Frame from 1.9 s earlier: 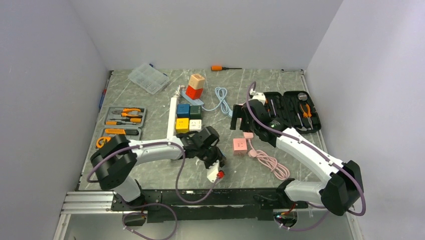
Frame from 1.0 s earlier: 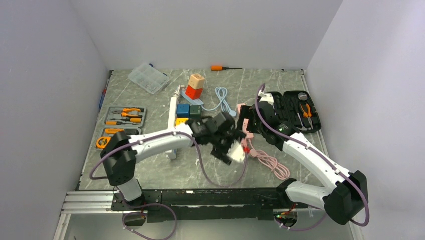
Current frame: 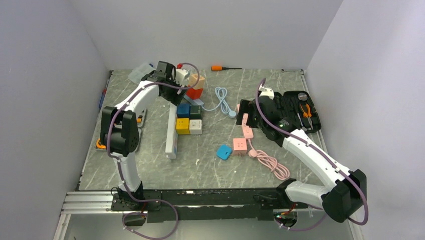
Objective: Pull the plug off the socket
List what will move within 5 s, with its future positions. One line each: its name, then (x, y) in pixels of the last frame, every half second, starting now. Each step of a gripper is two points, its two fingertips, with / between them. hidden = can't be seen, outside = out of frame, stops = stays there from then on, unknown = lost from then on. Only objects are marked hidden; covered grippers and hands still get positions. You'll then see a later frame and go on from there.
red cube plug adapter: (194, 91) (194, 92) (193, 92) (190, 96) (187, 99) (187, 100) (187, 100) (187, 100) (187, 101) (193, 105) (195, 105)
tan cube plug adapter: (197, 82) (196, 82) (194, 82) (190, 85) (186, 89) (186, 90) (186, 90) (186, 90) (187, 91) (192, 97) (195, 96)
light blue power strip: (192, 99) (192, 99) (192, 100) (190, 104) (188, 107) (187, 107) (187, 107) (187, 107) (188, 108) (194, 111) (195, 112)
long white power strip: (172, 128) (172, 128) (171, 132) (172, 140) (170, 146) stops
dark blue cube adapter: (183, 111) (183, 111) (183, 114) (181, 122) (178, 127) stops
dark green cube adapter: (195, 112) (195, 112) (195, 114) (194, 121) (191, 126) stops
yellow cube adapter: (183, 126) (183, 126) (182, 128) (182, 136) (179, 142) stops
white cube adapter: (195, 127) (195, 127) (195, 129) (196, 136) (193, 141) stops
robot's left gripper: (167, 95)/(180, 103) (173, 87)/(185, 94) (171, 98)/(181, 105) (170, 103)/(178, 113) (165, 107)/(174, 118) (161, 104)/(172, 109) (164, 102)/(174, 106) (169, 104)/(174, 107) (170, 105)/(174, 107) (177, 106)/(180, 110) (179, 108)/(183, 112)
robot's right gripper: (238, 116)/(258, 119) (237, 117)/(257, 119) (236, 118)/(255, 120) (234, 123)/(253, 124) (228, 118)/(247, 119) (209, 97)/(226, 95) (208, 107)/(222, 107) (204, 87)/(214, 87) (210, 108)/(217, 108) (209, 118)/(219, 119) (206, 115)/(215, 116)

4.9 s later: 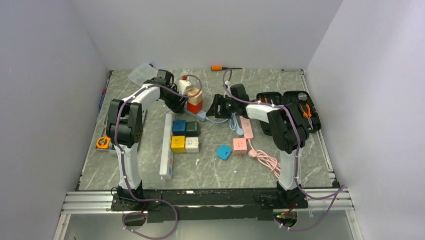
red cube plug adapter: (195, 105) (195, 105) (199, 108) (200, 108) (199, 109) (200, 109) (201, 110) (202, 111) (203, 111) (203, 113) (200, 112)
tan cube plug adapter: (195, 96) (196, 96) (206, 102) (207, 105) (207, 107) (207, 109) (208, 111) (210, 113) (210, 115) (207, 118) (204, 117)
robot's left gripper: (178, 107)/(183, 112) (179, 108)/(181, 110) (184, 105)/(185, 108) (186, 105)/(187, 107) (184, 106)/(185, 109) (185, 106)/(186, 109) (187, 105)/(187, 109) stops
robot's right gripper: (206, 115)/(215, 117) (207, 115)/(215, 117) (205, 115)/(212, 117) (208, 116)/(214, 117) (219, 110)/(228, 110) (210, 87)/(218, 87) (199, 96)/(201, 97) (196, 98)/(196, 98) (196, 103)/(196, 103) (198, 104)/(197, 104) (195, 101)/(196, 101)

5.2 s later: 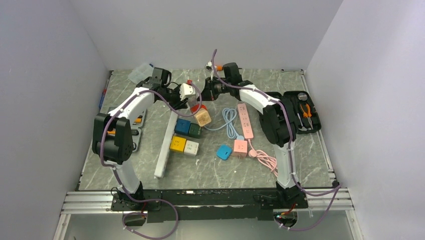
red cube plug adapter: (199, 112) (200, 113) (200, 116) (201, 119) (201, 120) (201, 119) (200, 121) (200, 123) (202, 125) stops
tan cube plug adapter: (203, 118) (203, 121) (201, 126) (200, 131) (200, 132) (200, 131) (196, 133) (196, 135) (196, 137) stops
light blue power strip: (197, 112) (198, 112) (198, 112) (198, 112) (198, 112) (199, 111) (200, 112) (202, 114) (204, 116) stops
dark blue cube adapter: (183, 127) (182, 127) (182, 129) (182, 130) (182, 130) (182, 130) (181, 131) (182, 133) (183, 135) stops
dark green cube adapter: (195, 131) (195, 131) (194, 134) (194, 136) (193, 137) (193, 137) (192, 138) (193, 141) (194, 143) stops
yellow cube adapter: (178, 144) (177, 145) (176, 146) (175, 147) (174, 147) (174, 147) (174, 147) (174, 149) (174, 151) stops
white cube adapter: (191, 148) (190, 149) (189, 151) (187, 153) (187, 153) (187, 153) (186, 154) (186, 156) (186, 158) stops
robot's left gripper: (187, 103)/(188, 107) (188, 103)/(189, 107) (188, 106)/(188, 110) (189, 108)/(188, 112) (191, 107)/(190, 110) (191, 107)/(191, 110) (190, 108)/(190, 111) (193, 99)/(193, 112) (188, 95)/(190, 115) (194, 107)/(194, 123) (195, 112)/(195, 122)
robot's right gripper: (197, 101)/(197, 100) (199, 105)/(206, 100) (218, 92)/(230, 90) (209, 103)/(218, 99) (197, 100)/(203, 91) (190, 103)/(195, 95) (191, 102)/(193, 99) (191, 103)/(193, 100) (194, 106)/(196, 102) stops

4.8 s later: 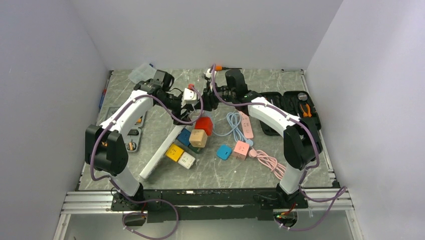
red cube plug adapter: (203, 127) (203, 127) (204, 128) (205, 129) (206, 128) (211, 116) (212, 113) (213, 116) (213, 120) (208, 122) (207, 121)
tan cube plug adapter: (198, 138) (198, 139) (198, 140) (199, 141) (200, 139) (204, 125) (204, 122) (204, 125) (204, 129) (198, 131) (195, 131)
light blue power strip: (207, 117) (207, 117) (207, 117) (207, 118) (209, 118) (215, 108) (217, 107) (218, 110) (218, 113) (215, 115) (213, 115)
long white power strip: (161, 151) (161, 151) (161, 151) (161, 152) (161, 152) (160, 156) (155, 146) (154, 142) stops
dark blue cube adapter: (184, 137) (184, 138) (184, 139) (185, 139) (185, 141) (185, 150) (177, 135) (175, 130) stops
dark green cube adapter: (195, 145) (195, 146) (195, 147) (196, 147) (196, 150) (195, 160) (188, 143) (186, 137) stops
yellow cube adapter: (175, 152) (174, 153) (174, 155) (174, 155) (174, 156) (171, 163) (167, 151) (166, 145) stops
white cube adapter: (187, 160) (187, 161) (186, 163) (186, 163) (185, 165) (180, 174) (178, 159) (178, 153) stops
robot's left gripper: (194, 111)/(193, 124) (195, 113)/(195, 120) (195, 118)/(195, 118) (196, 119)/(196, 119) (196, 120)/(196, 120) (198, 132)/(198, 132) (184, 112)/(184, 112) (183, 104)/(185, 109) (182, 85)/(190, 98) (194, 102)/(202, 114) (198, 110)/(206, 117)
robot's right gripper: (194, 107)/(196, 103) (193, 107)/(195, 104) (194, 108)/(196, 104) (195, 108)/(197, 105) (197, 109)/(198, 106) (209, 92)/(212, 89) (208, 94)/(211, 91) (211, 97)/(214, 94) (211, 99)/(214, 97) (203, 102)/(207, 99) (203, 100)/(207, 97)

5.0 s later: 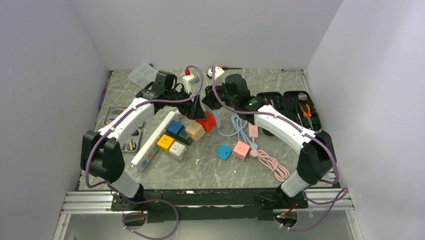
red cube plug adapter: (207, 121) (205, 119) (201, 118) (199, 117) (200, 116) (200, 117) (199, 113) (198, 111) (199, 113) (199, 116) (197, 118)
tan cube plug adapter: (195, 131) (192, 128) (189, 126) (187, 125) (187, 125) (187, 125) (186, 122) (186, 120) (186, 122) (185, 126) (187, 129)
light blue power strip: (213, 115) (212, 113) (210, 110) (206, 107) (207, 106) (206, 107) (206, 103) (205, 100) (207, 101) (213, 108) (213, 110)
robot's left gripper: (198, 110)/(207, 117) (201, 112)/(211, 120) (199, 114)/(207, 120) (196, 114)/(203, 119) (198, 114)/(205, 118) (197, 114)/(204, 118) (196, 109)/(204, 113) (195, 108)/(203, 112) (194, 111)/(202, 115) (198, 114)/(205, 118) (193, 122)/(200, 120)
robot's right gripper: (203, 100)/(207, 97) (202, 96)/(206, 93) (200, 95)/(205, 92) (200, 101)/(212, 95) (198, 103)/(207, 98) (200, 103)/(204, 100) (200, 97)/(204, 94) (199, 96)/(203, 93) (198, 96)/(202, 92) (211, 101)/(215, 97) (221, 107)/(236, 101)

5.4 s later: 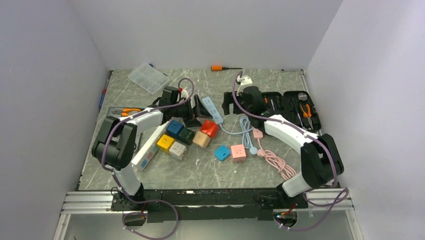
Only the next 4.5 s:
tan cube plug adapter: (201, 139) (209, 141) (210, 142) (207, 146) stops
flat blue square plug: (222, 153) (222, 153) (222, 153) (222, 153) (222, 153) hidden (222, 141) (222, 141) hidden (230, 139)
pink cube adapter: (238, 153) (238, 153) (238, 153) (238, 153) (238, 154) hidden (251, 150) stops
robot's left gripper: (203, 125)/(212, 117) (182, 100)/(191, 93) (158, 98)/(170, 94) (157, 102)/(169, 99) (161, 104)/(173, 103) (161, 102)/(173, 102) (161, 102)/(173, 101) (162, 103)/(173, 102) (161, 105)/(173, 105) (161, 107)/(172, 108)
robot's right gripper: (223, 105)/(239, 102) (215, 117)/(232, 112) (207, 134)/(225, 130) (198, 141)/(215, 135) (199, 153)/(214, 144) (217, 162)/(220, 160) (235, 148)/(238, 148) (221, 139)/(224, 139) (213, 145)/(213, 145) (228, 146)/(230, 146)

